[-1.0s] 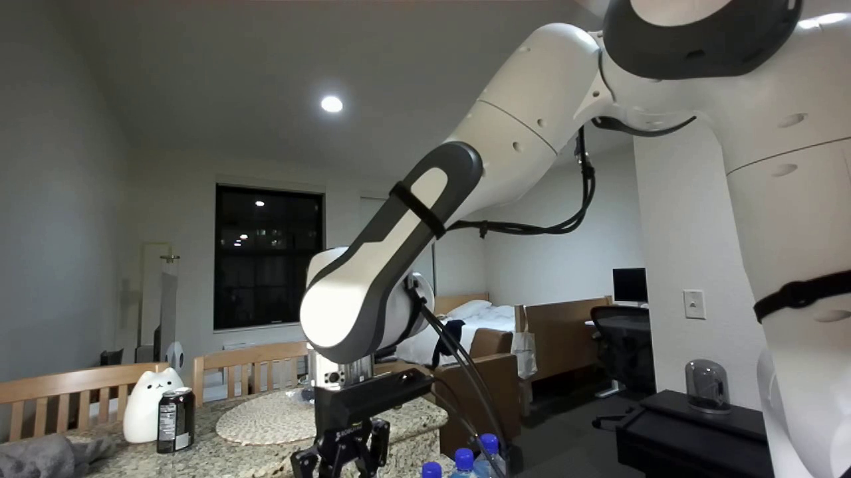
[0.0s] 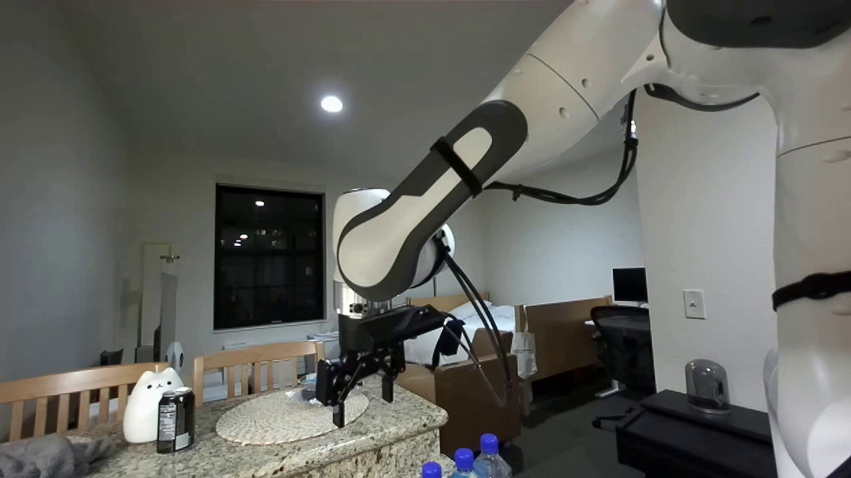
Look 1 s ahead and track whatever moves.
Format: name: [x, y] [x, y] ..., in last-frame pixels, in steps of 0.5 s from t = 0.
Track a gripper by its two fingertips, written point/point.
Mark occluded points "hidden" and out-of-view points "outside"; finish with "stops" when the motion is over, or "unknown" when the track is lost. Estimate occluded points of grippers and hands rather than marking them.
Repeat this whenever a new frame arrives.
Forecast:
gripper: [385, 402]/[340, 424] [421, 404]/[377, 425] [428, 409]/[381, 423]

